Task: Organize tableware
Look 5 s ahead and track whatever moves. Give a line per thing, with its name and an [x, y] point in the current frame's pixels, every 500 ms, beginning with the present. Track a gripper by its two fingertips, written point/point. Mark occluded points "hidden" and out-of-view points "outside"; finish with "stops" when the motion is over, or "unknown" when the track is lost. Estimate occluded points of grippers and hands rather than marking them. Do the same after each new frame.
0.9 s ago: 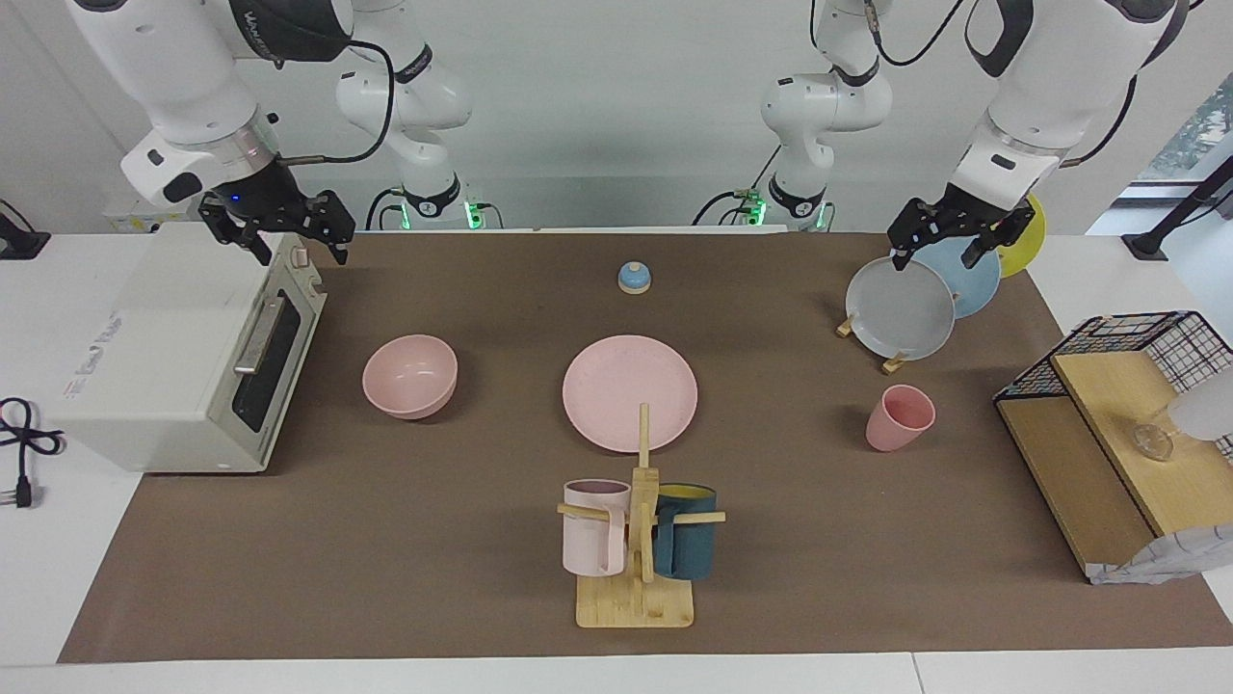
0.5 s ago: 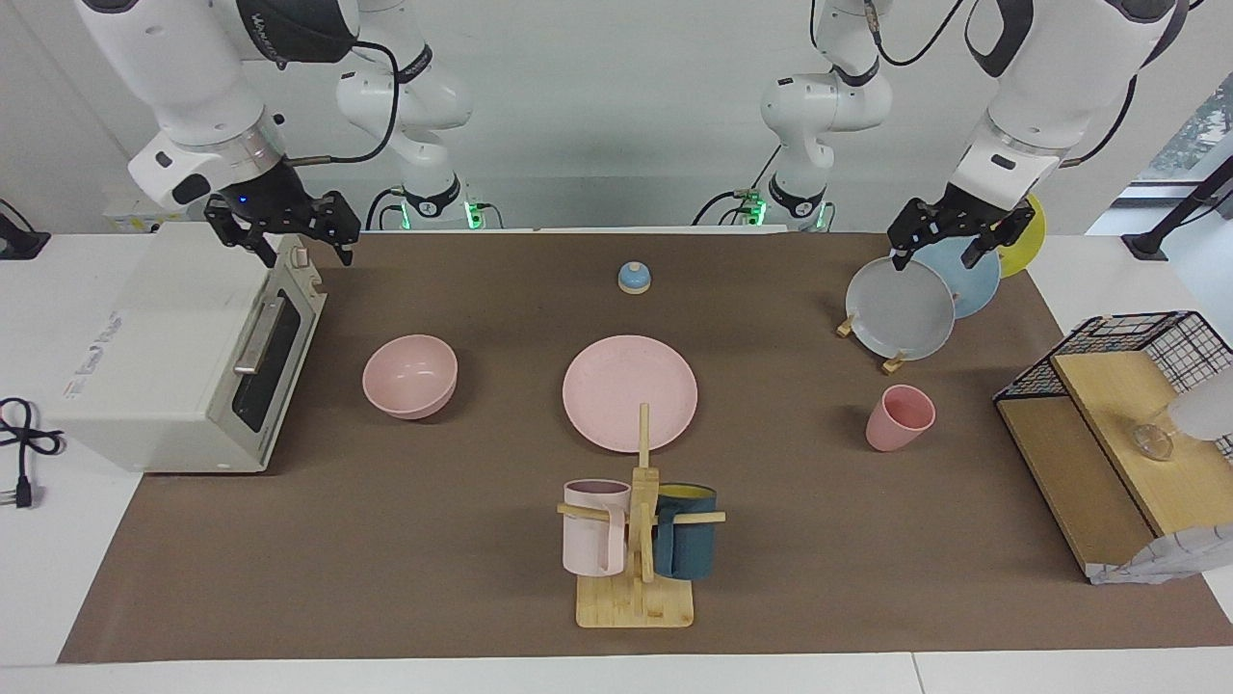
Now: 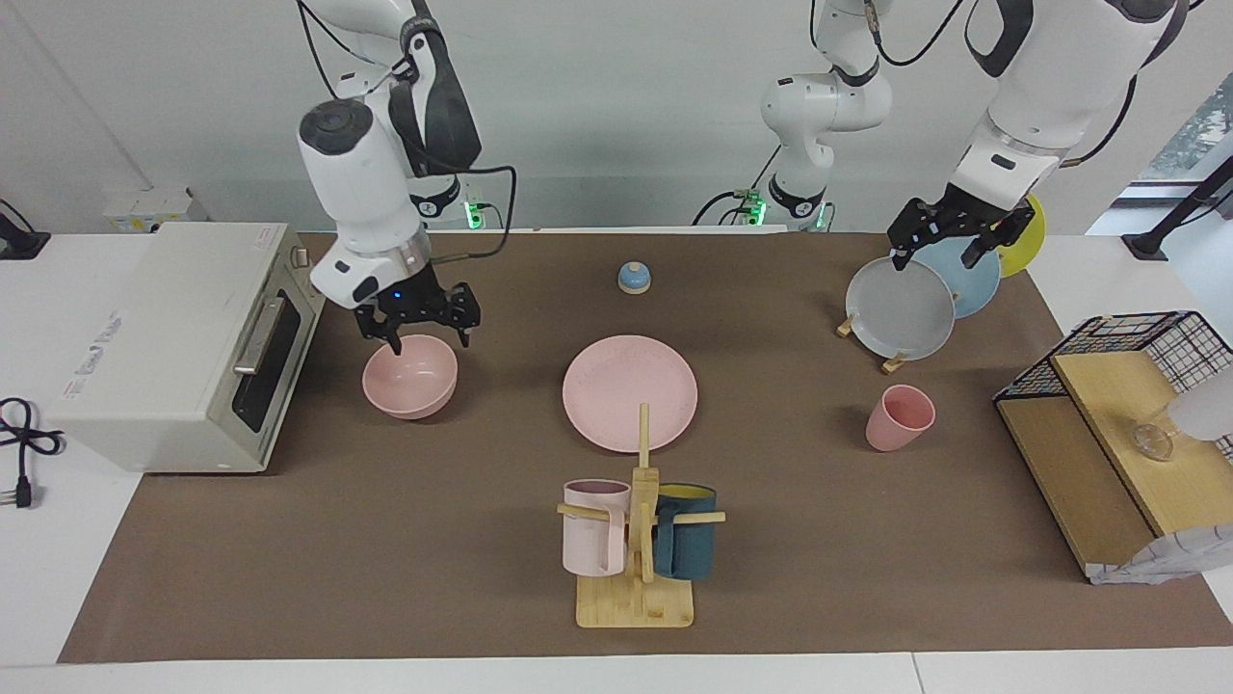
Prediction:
pink bowl: [410, 376] [410, 376] [410, 376] [410, 378] [442, 372] [604, 335] [634, 372] stops
pink cup: [900, 418] [900, 418] [900, 418] [900, 418] [900, 418] [900, 418] [900, 418] [900, 418] [900, 418] [898, 405] [868, 380]
robot's left gripper: [902, 265]/[965, 263] [902, 265]/[965, 263] [902, 265]/[965, 263] [902, 265]/[965, 263] [902, 265]/[966, 263] [905, 266]/[969, 263] [882, 373]/[937, 368] [865, 411]/[916, 402] [858, 417]/[905, 410] [879, 415]/[884, 415] [825, 354]/[828, 353]
robot's right gripper: [400, 350]/[462, 343] [427, 375]/[480, 368] [440, 379]/[475, 373] [456, 376]/[459, 376] [505, 354]/[508, 354] [662, 345]/[664, 345] [673, 380]/[675, 380] [660, 378]/[682, 379] [547, 370]/[610, 374] [394, 324]/[463, 325] [313, 299]/[381, 296]

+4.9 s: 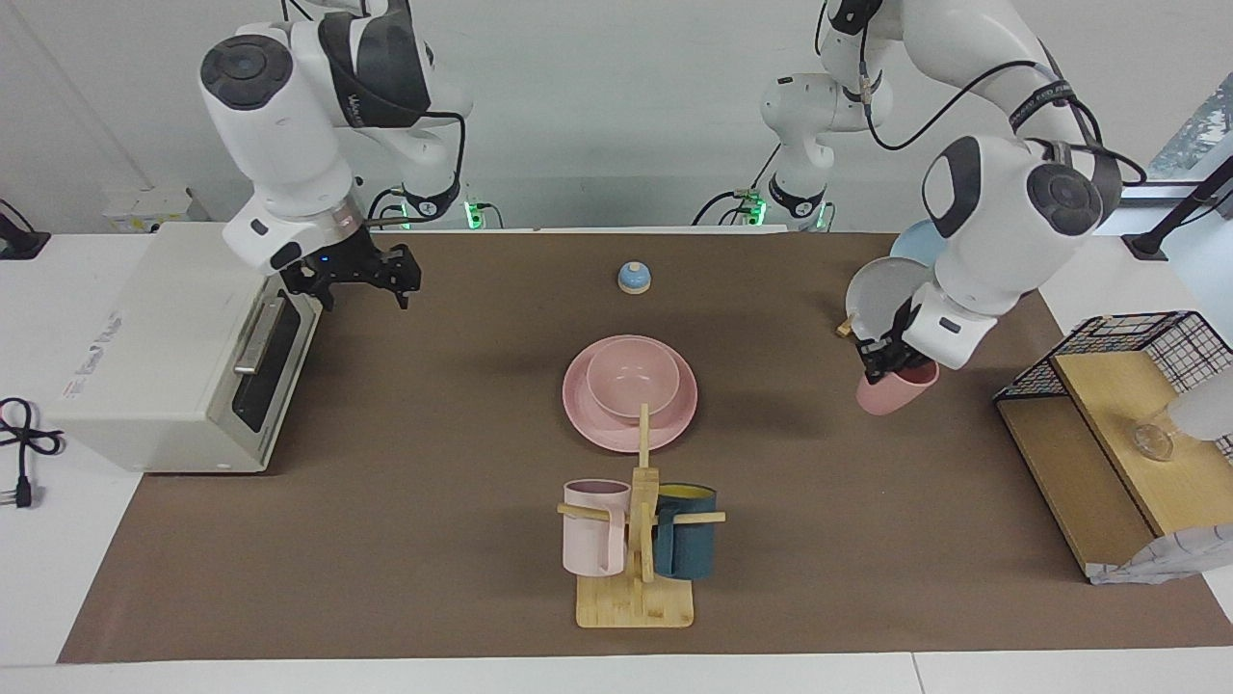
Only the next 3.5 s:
pink cup: [896, 384] [744, 362] [643, 355] [633, 368] stops
robot's left gripper: [857, 369]/[860, 368] [643, 332]/[646, 332] [612, 370]/[614, 369] [609, 378]/[611, 377] [606, 384]/[630, 372] [779, 330]/[829, 304] [910, 282]/[969, 271] [894, 280]/[953, 272]
robot's right gripper: [323, 304]/[391, 301] [309, 299]/[376, 297] [302, 300]/[368, 297] [294, 300]/[361, 298] [294, 300]/[360, 297] [297, 300]/[364, 297] [291, 288]/[359, 285] [286, 284]/[355, 281]

